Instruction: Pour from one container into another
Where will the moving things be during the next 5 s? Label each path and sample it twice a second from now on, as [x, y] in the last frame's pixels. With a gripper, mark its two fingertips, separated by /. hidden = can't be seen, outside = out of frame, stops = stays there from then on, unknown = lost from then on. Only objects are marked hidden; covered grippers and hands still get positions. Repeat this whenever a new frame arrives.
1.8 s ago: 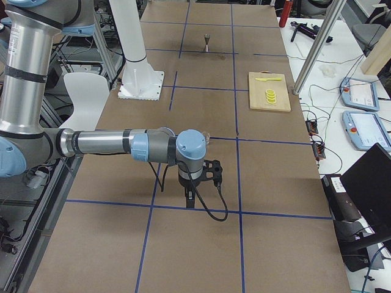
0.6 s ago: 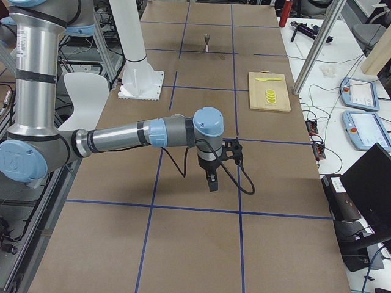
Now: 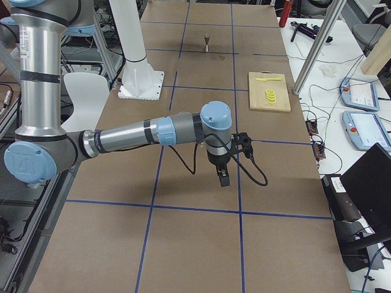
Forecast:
robot's left gripper: outside outside outside outside [226, 7]/[219, 10] [222, 15]/[217, 18] [219, 22]/[214, 25] [215, 26]/[211, 30] [212, 31]/[207, 36] [210, 34]/[206, 40] [210, 38]/[206, 44]

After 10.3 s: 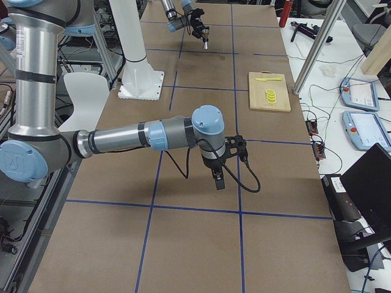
steel jigger cup: [206, 40] [214, 50] [219, 58] [218, 61] [217, 65] [216, 67] stops
robot's left gripper: [209, 44]/[206, 45] [217, 54]/[214, 55] [223, 62]/[220, 63] [221, 71]/[218, 72] [214, 74]/[211, 74] stops
robot's right gripper: [216, 166]/[220, 186] [216, 165]/[220, 186] [216, 165]/[220, 186] [219, 157]/[222, 177] [223, 133]/[223, 152] [222, 114]/[220, 130] [220, 106]/[217, 121] [216, 107]/[212, 121] [213, 116]/[209, 128] [211, 122]/[207, 134] [209, 127]/[206, 139]

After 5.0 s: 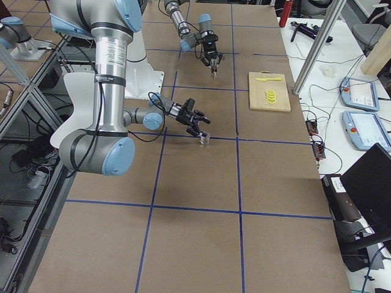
small clear glass beaker: [205, 139] [205, 139] [205, 139] [205, 139] [205, 139] [206, 136] [208, 128] [210, 118] [215, 103] [219, 89] [220, 78]
robot's right gripper: [209, 128]/[206, 139] [208, 133]/[204, 144] [207, 135]/[204, 145] [206, 135]/[203, 145] [206, 137]/[204, 145] [207, 137]/[205, 144] [208, 131]/[207, 137] [211, 115]/[211, 121] [215, 104]/[216, 109] [220, 85]/[222, 89] [224, 67]/[225, 70]

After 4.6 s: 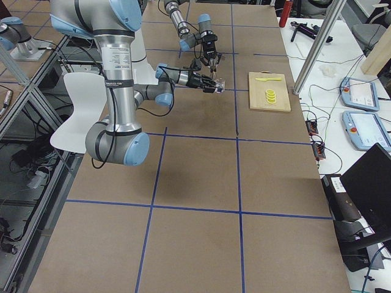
small clear glass beaker: [220, 85] [219, 76] [219, 66] [218, 60] [217, 59] stops
robot's right gripper: [221, 80]/[223, 84] [224, 66]/[225, 68] [222, 65]/[223, 65] [216, 64]/[218, 64] [216, 61]/[217, 60] [215, 62]/[217, 60] [216, 62]/[217, 60] [216, 62]/[218, 59] stops

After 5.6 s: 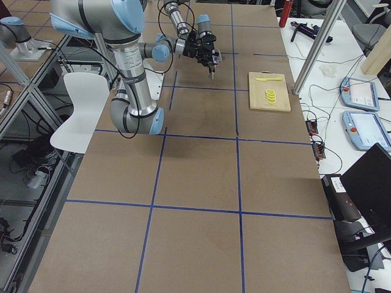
small clear glass beaker: [217, 56] [217, 56] [217, 56] [217, 56] [217, 54] [216, 53] [215, 53] [214, 53] [218, 58] [222, 64] [225, 68]
robot's right gripper: [217, 61]/[218, 56] [217, 61]/[219, 55] [217, 61]/[219, 55] [217, 61]/[219, 55] [217, 60]/[219, 54] [216, 58]/[218, 53] [215, 57]/[217, 53] [214, 56]/[216, 55] [212, 59]/[214, 61] [220, 67]/[221, 68] [225, 71]/[227, 72]

